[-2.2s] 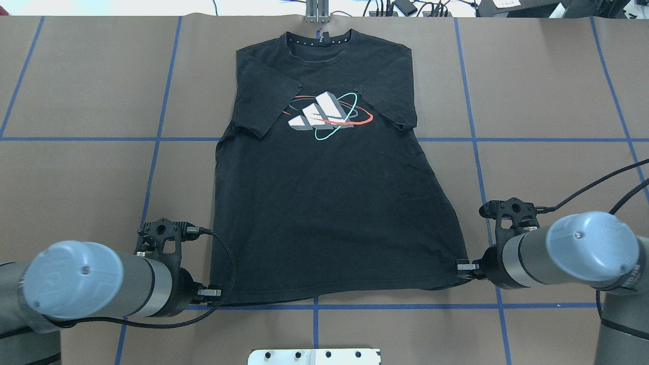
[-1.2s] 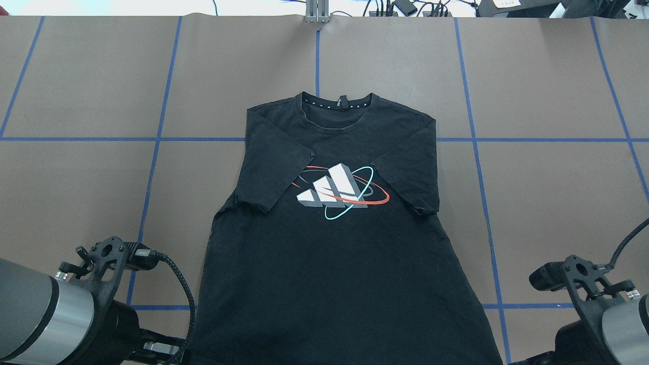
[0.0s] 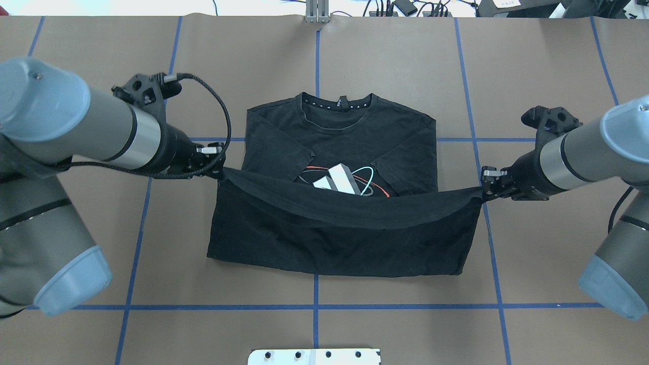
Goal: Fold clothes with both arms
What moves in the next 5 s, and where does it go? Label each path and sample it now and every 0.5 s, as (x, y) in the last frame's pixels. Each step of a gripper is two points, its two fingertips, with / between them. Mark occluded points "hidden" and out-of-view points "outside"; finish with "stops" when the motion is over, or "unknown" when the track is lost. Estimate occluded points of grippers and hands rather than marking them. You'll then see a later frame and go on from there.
black t-shirt: (343, 193) (343, 186) (338, 182) (336, 174) stops
robot's left gripper: (219, 176)/(220, 176) (224, 142)/(225, 142) (231, 121)/(231, 121) (222, 105)/(222, 105) (222, 100)/(222, 100) (225, 98)/(226, 98) (225, 100)/(226, 100) (220, 101)/(235, 97) (199, 114)/(235, 111) (203, 162)/(238, 162) (207, 214)/(242, 217)
robot's right gripper: (485, 197)/(485, 197) (483, 172)/(483, 172) (467, 153)/(468, 153) (469, 141)/(470, 142) (462, 130)/(462, 131) (464, 133)/(465, 133) (463, 133)/(464, 133) (453, 123)/(465, 127) (445, 110)/(481, 120) (458, 114)/(495, 121) (460, 116)/(497, 122)

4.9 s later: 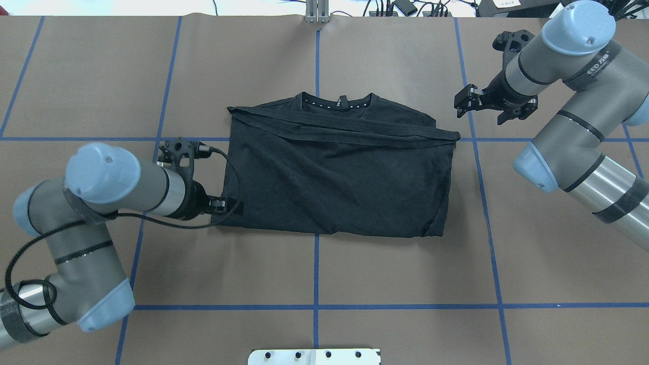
black t-shirt: (335, 169) (335, 169) (335, 169) (335, 169) (335, 169) (335, 169) (332, 166) (321, 155) (309, 135) (306, 129) (304, 127)
robot's left gripper: (206, 208)/(241, 211) (209, 224)/(242, 228) (211, 225)/(239, 228) (209, 222)/(235, 225) (209, 223)/(230, 225) (218, 224)/(223, 224) (212, 206)/(213, 206) (190, 140)/(191, 140) (209, 75)/(209, 75) (221, 50)/(223, 50) (213, 35)/(240, 41)

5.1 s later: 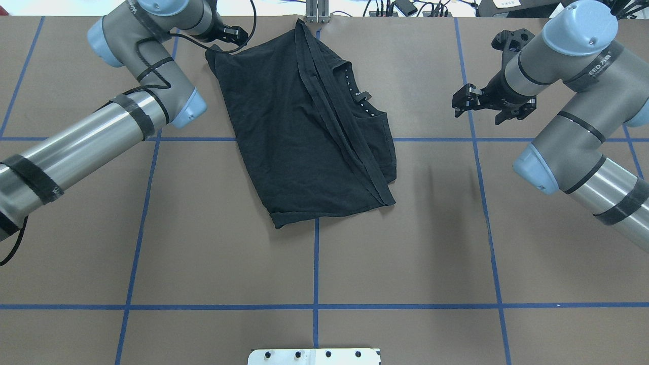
black t-shirt: (304, 127) (304, 127) (304, 127) (304, 127) (304, 127) (304, 127) (304, 127) (304, 127) (304, 127) (302, 128) (295, 139)
robot's left gripper: (211, 37)/(240, 44) (191, 68)/(224, 72) (214, 140)/(246, 139) (237, 206)/(268, 195) (254, 230)/(289, 217) (260, 233)/(290, 223) (263, 232)/(293, 221) (269, 228)/(295, 220) (287, 222)/(288, 222) (284, 221)/(286, 221) (254, 231)/(256, 231)
robot's right gripper: (457, 115)/(495, 121) (456, 115)/(493, 121) (456, 115)/(493, 122) (456, 116)/(493, 122) (457, 117)/(494, 123) (457, 117)/(494, 123) (457, 117)/(494, 123) (457, 117)/(494, 123) (457, 117)/(494, 123) (445, 122)/(482, 128) (406, 148)/(443, 157)

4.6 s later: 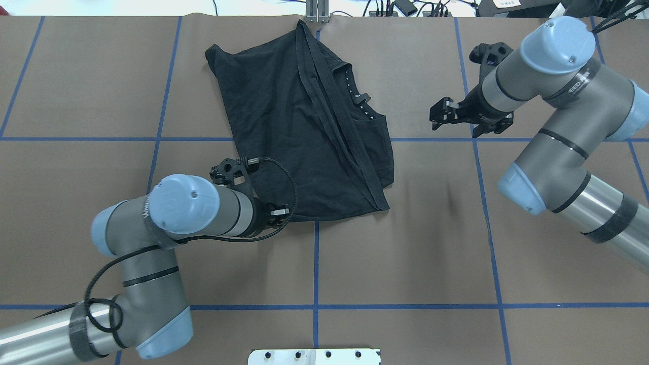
black t-shirt: (301, 129) (292, 143) (286, 152) stops
robot's left gripper: (279, 223)/(281, 222) (245, 235)/(246, 235) (238, 245)/(240, 244) stops
robot's right gripper: (435, 128)/(472, 134) (394, 161)/(432, 170) (366, 199)/(402, 213) (349, 203)/(383, 221) (342, 199)/(374, 216) (341, 204)/(373, 220) (342, 210)/(371, 225) (342, 213)/(370, 226) (342, 216)/(368, 228) (343, 217)/(367, 228) (351, 220)/(357, 223)

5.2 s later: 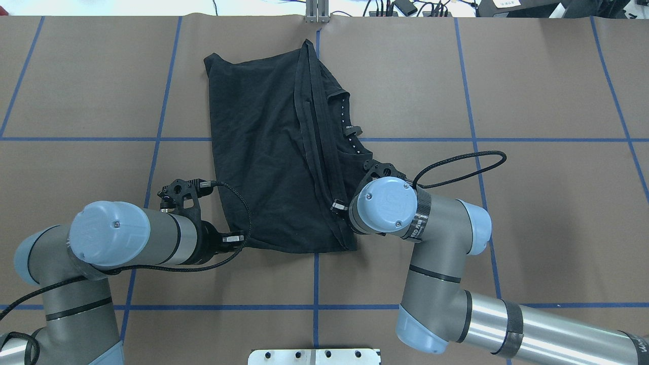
black t-shirt: (285, 153) (285, 153) (288, 164) (305, 208) (311, 202) (313, 186) (314, 171) (314, 166) (313, 162) stops
robot's left gripper: (238, 246)/(240, 246) (239, 246)/(241, 245) (242, 247)/(244, 247) (234, 270)/(236, 270) (242, 264)/(244, 264) (263, 188)/(265, 187) (253, 140)/(255, 140) (247, 126)/(248, 125) (252, 120)/(253, 120) (253, 117)/(255, 116) (240, 114)/(270, 109)
robot's right gripper: (353, 221)/(354, 221) (352, 218)/(352, 218) (351, 232)/(351, 232) (361, 281)/(361, 282) (379, 257)/(380, 257) (379, 185)/(379, 186) (377, 146)/(378, 146) (374, 126)/(374, 126) (368, 114)/(368, 114) (366, 108)/(367, 109) (358, 98)/(381, 107)

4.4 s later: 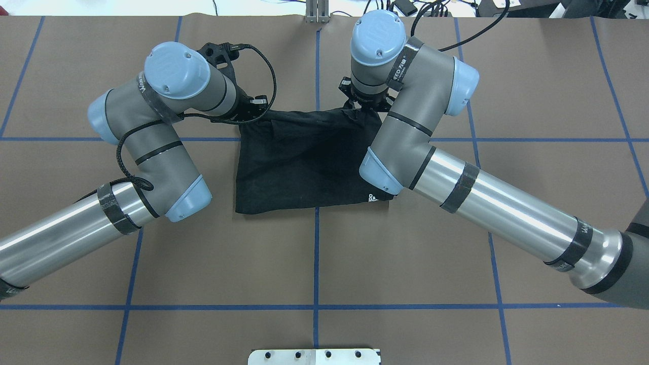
robot's left gripper: (253, 118)/(255, 117) (244, 116)/(266, 112) (231, 110)/(268, 108) (156, 95)/(194, 106) (38, 61)/(77, 83) outside outside outside outside outside outside
robot's right gripper: (366, 109)/(367, 109) (359, 101)/(377, 109) (366, 86)/(401, 98) (448, 87)/(488, 90) (580, 104)/(620, 97) outside outside outside outside stops

